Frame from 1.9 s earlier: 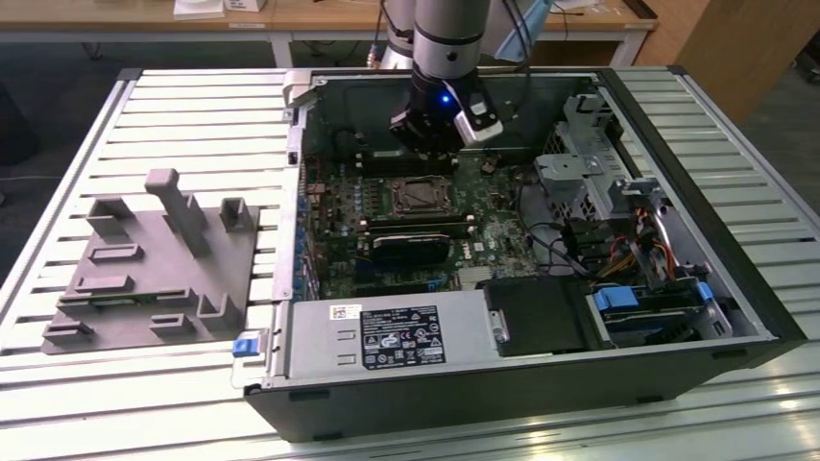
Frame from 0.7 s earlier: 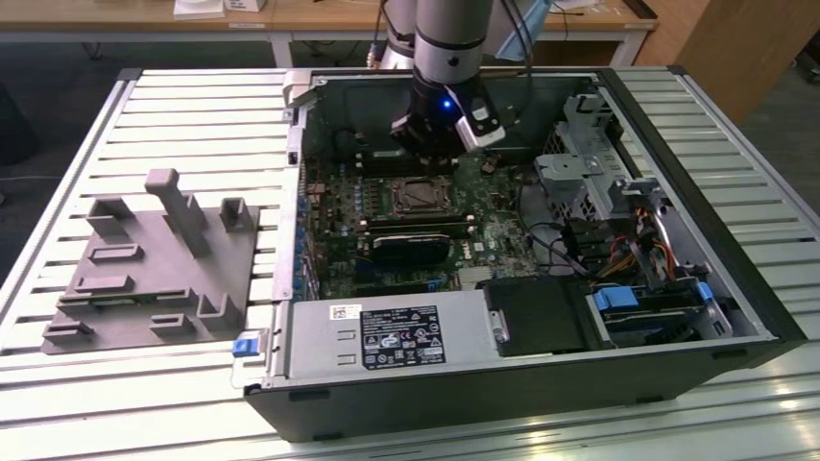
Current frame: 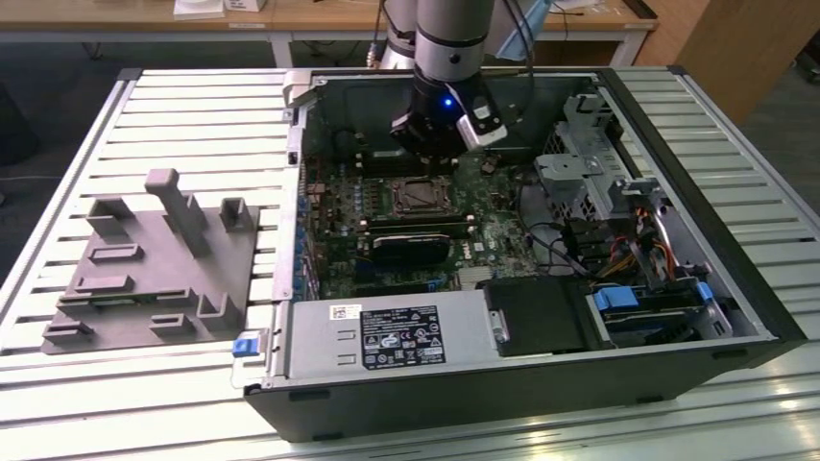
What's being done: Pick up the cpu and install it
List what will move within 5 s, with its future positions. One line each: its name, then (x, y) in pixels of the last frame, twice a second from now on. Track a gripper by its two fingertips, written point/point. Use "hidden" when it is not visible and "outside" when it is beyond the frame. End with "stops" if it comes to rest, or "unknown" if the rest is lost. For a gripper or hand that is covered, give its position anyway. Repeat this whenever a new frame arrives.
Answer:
gripper: (432, 178)/(432, 178) (433, 169)/(433, 169) (435, 176)/(435, 176) (437, 186)/(437, 186) (438, 193)/(438, 193) (439, 196)/(439, 196) (436, 200)/(435, 200) (428, 202)/(428, 202) (424, 205)/(424, 205) (421, 207)/(421, 207) (418, 211)/(418, 211)

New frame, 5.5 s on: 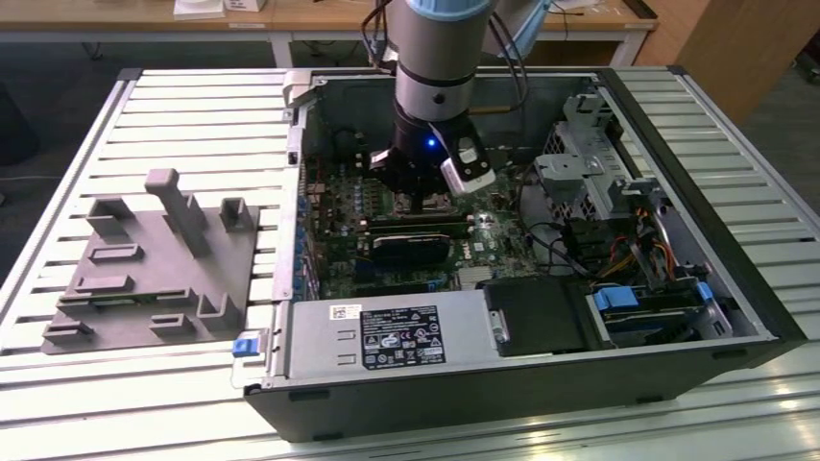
gripper: (415, 215)/(415, 215) (410, 218)/(410, 218) (406, 218)/(406, 218) (404, 219)/(404, 219) (401, 221)/(401, 221) (397, 219)/(397, 219) (396, 218)/(396, 218) (395, 216)/(395, 216) (395, 208)/(395, 208) (396, 203)/(395, 203) (400, 201)/(399, 201)

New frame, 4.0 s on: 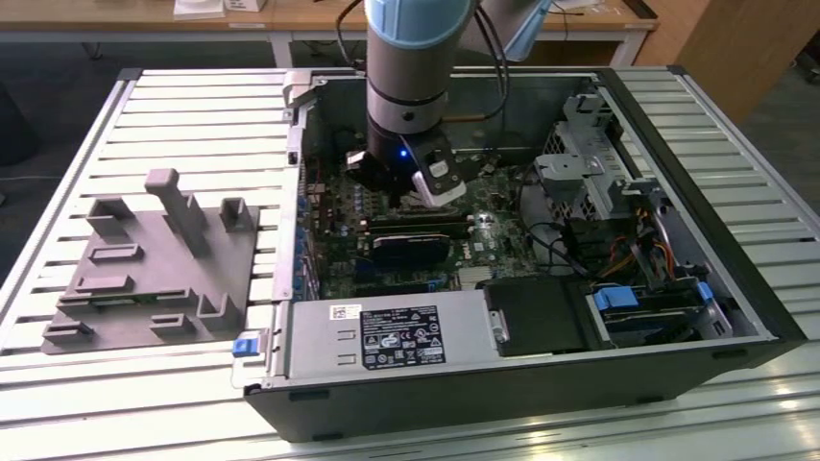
gripper: (395, 208)/(395, 208) (396, 203)/(395, 203) (400, 201)/(399, 201) (408, 200)/(407, 200) (410, 200)/(410, 200) (410, 195)/(410, 195) (411, 190)/(410, 190) (414, 189)/(413, 189) (418, 189)/(417, 189) (419, 193)/(418, 193) (419, 196)/(418, 196)

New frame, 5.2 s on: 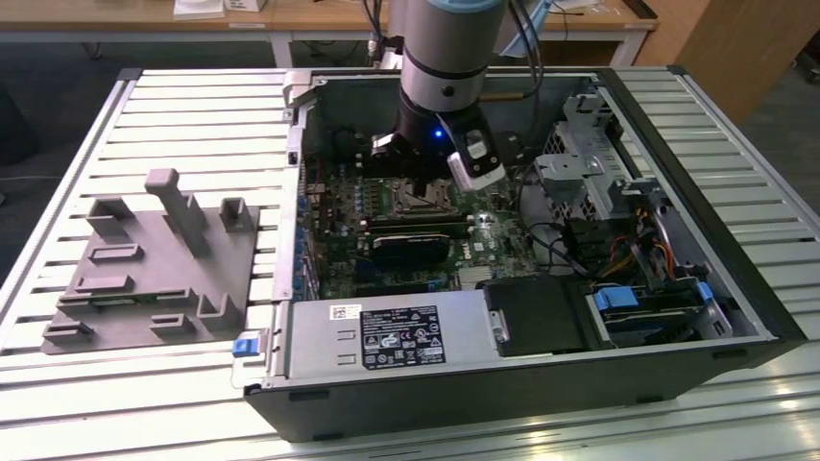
gripper: (419, 197)/(419, 197) (419, 198)/(419, 198) (419, 199)/(419, 199) (419, 199)/(419, 199) (419, 199)/(419, 199) (420, 200)/(420, 200) (422, 202)/(421, 202) (416, 206)/(415, 206) (407, 210)/(407, 210) (407, 215)/(407, 215) (405, 218)/(405, 218)

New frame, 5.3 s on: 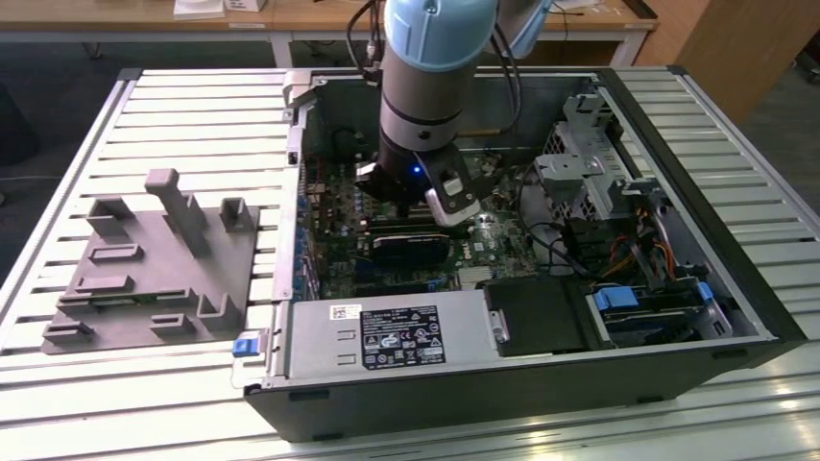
gripper: (403, 218)/(403, 218) (400, 216)/(400, 216) (400, 218)/(399, 218) (398, 220)/(398, 220) (396, 220)/(396, 220) (395, 220)/(394, 220) (392, 219)/(392, 219) (392, 218)/(391, 218) (392, 215)/(391, 215) (392, 209)/(391, 209) (392, 204)/(391, 204)

